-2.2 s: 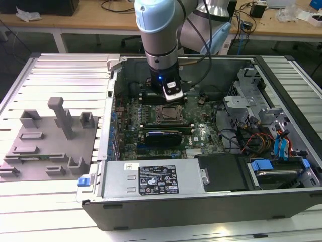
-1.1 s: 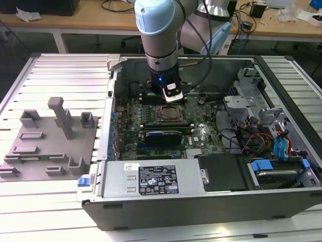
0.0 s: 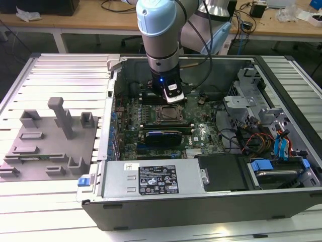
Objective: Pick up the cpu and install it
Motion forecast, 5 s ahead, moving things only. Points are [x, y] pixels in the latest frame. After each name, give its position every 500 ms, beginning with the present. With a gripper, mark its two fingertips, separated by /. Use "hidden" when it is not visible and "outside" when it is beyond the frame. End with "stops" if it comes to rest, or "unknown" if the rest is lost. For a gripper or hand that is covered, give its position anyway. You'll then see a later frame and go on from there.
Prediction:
gripper: [170, 104]/[170, 104] [171, 104]/[170, 104] [171, 105]/[171, 105] [173, 105]/[172, 105] [174, 105]/[174, 105] [174, 105]/[174, 105] [174, 103]/[174, 103] [175, 104]/[175, 104] [175, 108]/[175, 108] stops

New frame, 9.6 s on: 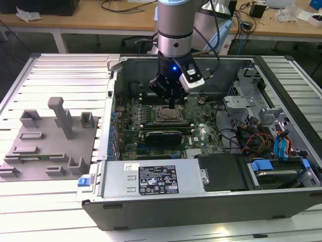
gripper: [171, 108]/[171, 108] [171, 108]/[171, 108] [171, 108]/[171, 108] [171, 108]/[171, 108] [172, 108]/[171, 108] [172, 111]/[172, 111] [172, 113]/[172, 113] [172, 116]/[172, 116] [170, 118]/[169, 118] stops

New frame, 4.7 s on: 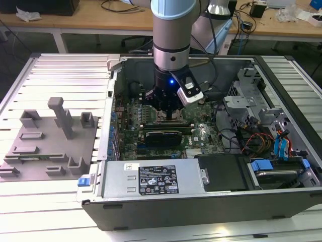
gripper: [169, 119]/[168, 119] [169, 119]/[168, 119] [168, 119]/[168, 119] [166, 119]/[166, 119] [163, 119]/[163, 119] [162, 120]/[161, 120] [161, 121]/[160, 121] [160, 122]/[160, 122] [159, 122]/[159, 122] stops

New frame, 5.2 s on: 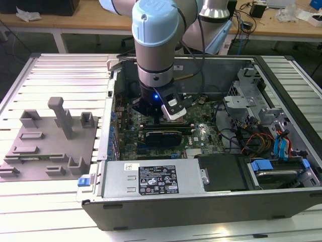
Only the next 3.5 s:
gripper: [157, 122]/[157, 122] [156, 122]/[156, 122] [156, 122]/[156, 122] [156, 120]/[155, 120] [156, 115]/[156, 115] [157, 114]/[157, 114] [164, 114]/[163, 114] [170, 112]/[170, 112]

